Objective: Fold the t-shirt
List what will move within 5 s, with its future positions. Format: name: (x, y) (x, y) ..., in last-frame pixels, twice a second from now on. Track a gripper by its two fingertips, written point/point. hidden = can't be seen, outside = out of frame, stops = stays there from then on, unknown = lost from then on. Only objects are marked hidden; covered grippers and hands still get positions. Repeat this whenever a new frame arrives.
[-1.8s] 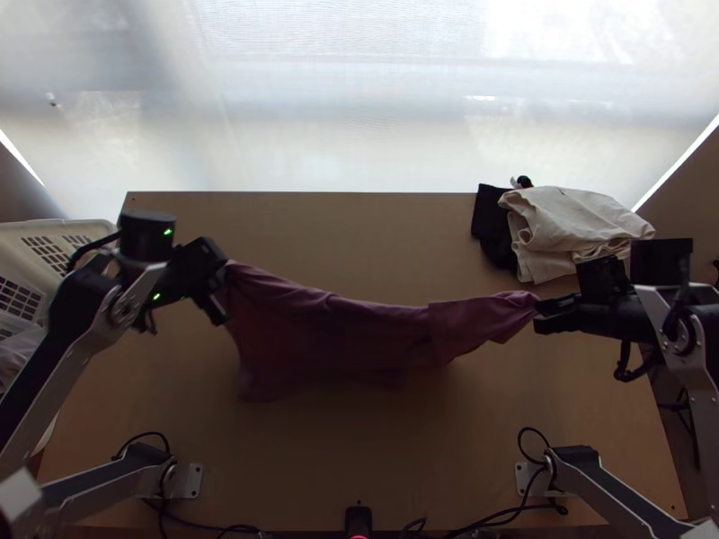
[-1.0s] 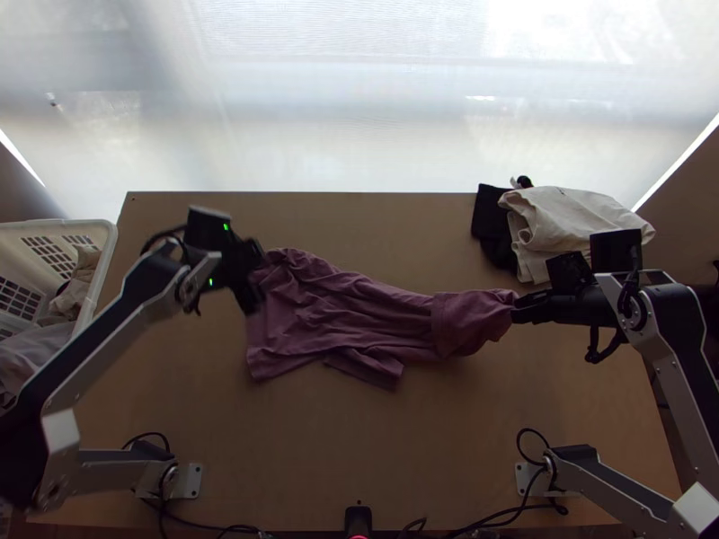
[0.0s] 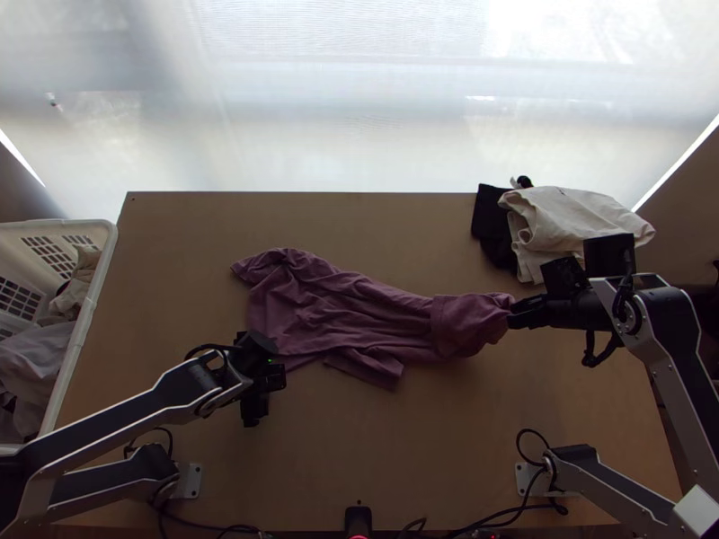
purple t-shirt: (355, 318) (355, 318) (355, 318) (354, 318) (360, 316) (364, 326) (349, 356) (332, 394) (324, 317) (327, 295) (326, 292)
robot's left gripper: (264, 355)/(266, 395) (266, 349)/(271, 386) (265, 361)/(267, 374) (263, 356)/(263, 356) (190, 281)/(190, 281) (129, 252)/(129, 252) (158, 271)/(158, 271) (125, 297)/(125, 297) (191, 197)/(191, 197) (208, 225)/(208, 225) (213, 215)/(213, 215)
robot's right gripper: (507, 309)/(508, 309) (507, 310)/(507, 309) (507, 310)/(507, 309) (500, 323)/(500, 323) (515, 318)/(516, 318) (555, 290)/(556, 290) (555, 317)/(556, 317) (567, 340)/(567, 339) (470, 219)/(470, 219) (442, 213)/(443, 213) (445, 207)/(446, 207)

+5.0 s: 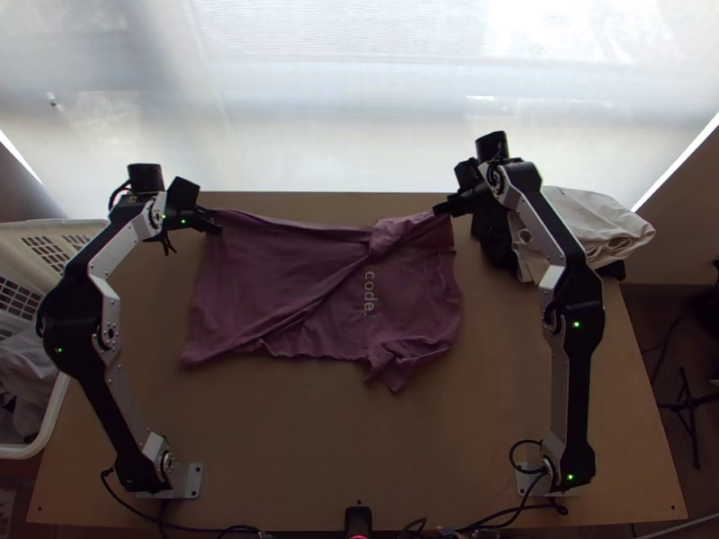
purple t-shirt: (326, 292) (326, 295) (326, 302) (326, 310) stops
robot's left gripper: (213, 215)/(213, 215) (227, 235)/(227, 235) (219, 258)/(219, 258) (205, 281)/(205, 281) (190, 280)/(190, 280) (184, 275)/(205, 299) (189, 305)/(203, 341) (210, 338)/(217, 377) (216, 341)/(222, 374) (214, 341)/(218, 358) (213, 345)/(213, 345)
robot's right gripper: (445, 207)/(446, 207) (437, 232)/(437, 232) (445, 258)/(446, 258) (447, 287)/(447, 287) (453, 290)/(453, 290) (440, 299)/(468, 288) (437, 334)/(467, 314) (427, 381)/(451, 349) (423, 384)/(442, 353) (423, 377)/(435, 357) (424, 362)/(424, 361)

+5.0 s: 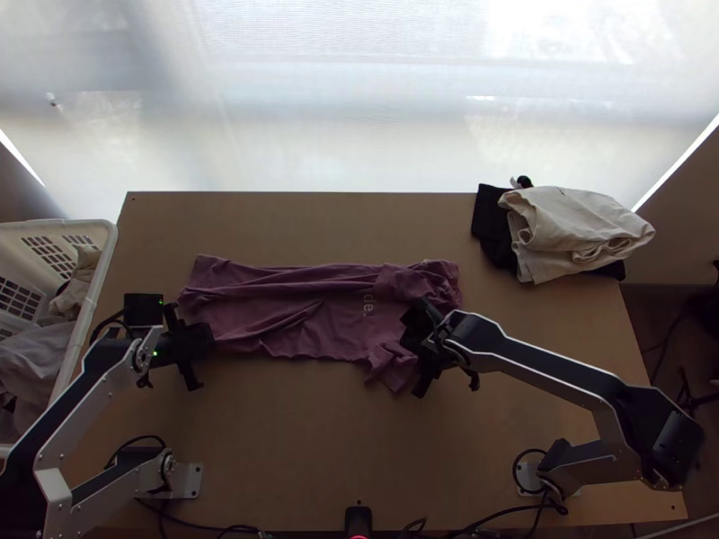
purple t-shirt: (326, 314) (328, 328) (328, 336) (328, 326) stops
robot's left gripper: (213, 345)/(213, 345) (202, 352)/(202, 352) (201, 355)/(201, 355) (209, 333)/(209, 333) (204, 310)/(212, 334) (156, 252)/(178, 285) (187, 291)/(206, 328) (219, 319)/(230, 357) (242, 329)/(249, 364) (244, 321)/(253, 353) (239, 318)/(248, 349)
robot's right gripper: (424, 362)/(424, 361) (448, 375)/(448, 375) (455, 377)/(455, 377) (454, 332)/(454, 332) (452, 326)/(459, 319) (450, 321)/(477, 300) (448, 314)/(465, 298) (407, 312)/(407, 312) (390, 310)/(390, 310) (389, 312)/(389, 312) (388, 319)/(388, 319)

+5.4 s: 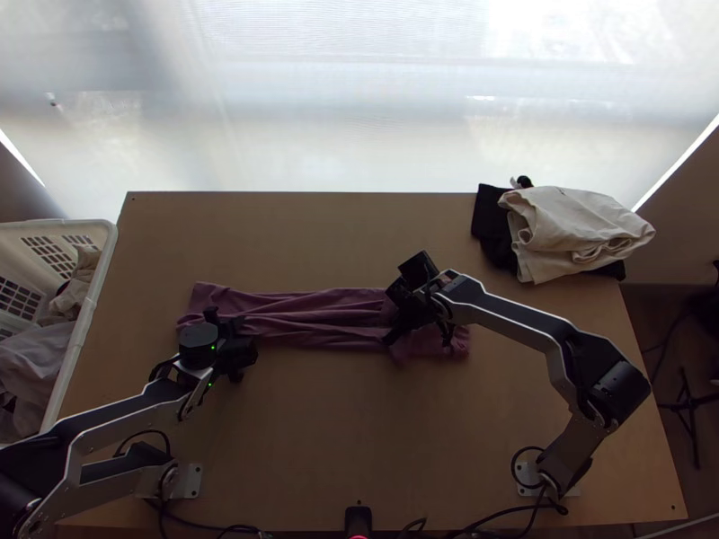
purple t-shirt: (328, 321) (331, 321) (342, 321) (359, 321) (377, 322) (395, 322) stops
robot's left gripper: (243, 329)/(247, 341) (247, 326)/(247, 327) (255, 313)/(255, 313) (293, 304)/(292, 305) (349, 292)/(349, 293) (398, 301)/(397, 302) (434, 308)/(433, 308) (459, 317)/(440, 325) (454, 313)/(423, 330) (446, 306)/(415, 330) (403, 257)/(399, 299)
robot's right gripper: (389, 325)/(389, 325) (387, 327)/(387, 327) (388, 323)/(388, 323) (429, 294)/(429, 294) (489, 285)/(489, 285) (504, 294)/(504, 294) (511, 295)/(511, 295) (519, 295)/(519, 295) (521, 300)/(521, 300) (521, 301)/(521, 301) (494, 305)/(494, 305)

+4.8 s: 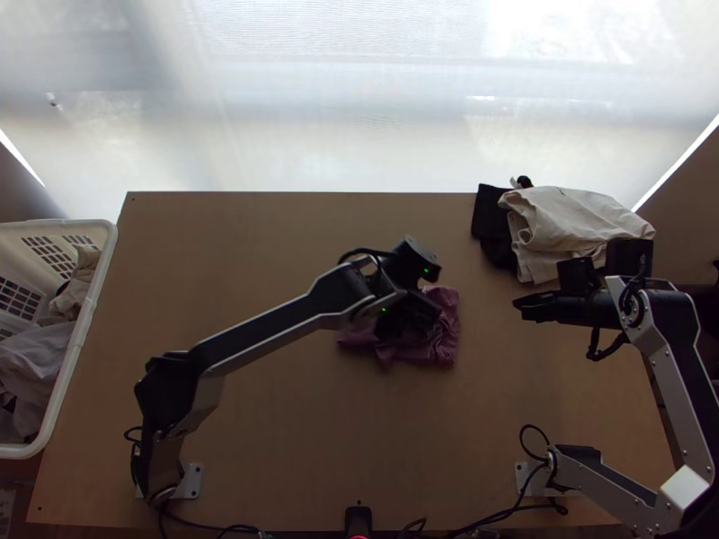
robot's left gripper: (435, 280)/(413, 317) (363, 277)/(367, 286) (335, 311)/(335, 311) (343, 314)/(343, 314) (364, 322)/(364, 322) (361, 329)/(361, 329) (357, 327)/(357, 327) (355, 325)/(355, 325) (352, 322)/(353, 323) (343, 293)/(361, 301) (254, 249)/(280, 263)
robot's right gripper: (510, 303)/(510, 303) (461, 309)/(461, 309) (401, 302)/(401, 302) (368, 309)/(368, 309) (365, 310)/(365, 310) (366, 305)/(366, 305) (384, 315)/(384, 315) (435, 321)/(435, 321) (485, 319)/(486, 318) (455, 336)/(479, 312) (399, 360)/(415, 319)

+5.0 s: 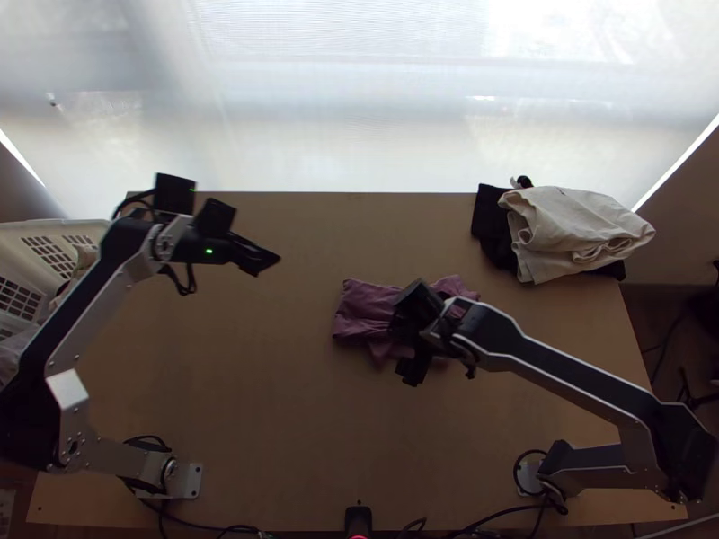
purple t-shirt: (409, 318) (409, 318) (409, 318) (411, 316) (416, 313) (414, 297) (419, 238) (436, 195) (457, 173) (472, 172) (497, 176)
robot's left gripper: (254, 249)/(280, 263) (184, 246)/(217, 258) (160, 262)/(195, 274) (158, 261)/(193, 274) (155, 257)/(190, 269) (146, 258)/(181, 268) (138, 257)/(175, 267) (143, 265)/(179, 273) (152, 273)/(188, 281) (160, 278)/(197, 287) (164, 280)/(201, 289)
robot's right gripper: (399, 360)/(415, 319) (357, 363)/(372, 323) (345, 356)/(359, 319) (350, 340)/(361, 304) (364, 318)/(372, 294) (371, 292)/(372, 289) (394, 196)/(397, 193) (443, 147)/(447, 145) (459, 127)/(462, 125) (477, 117)/(481, 115) (513, 115)/(517, 114)

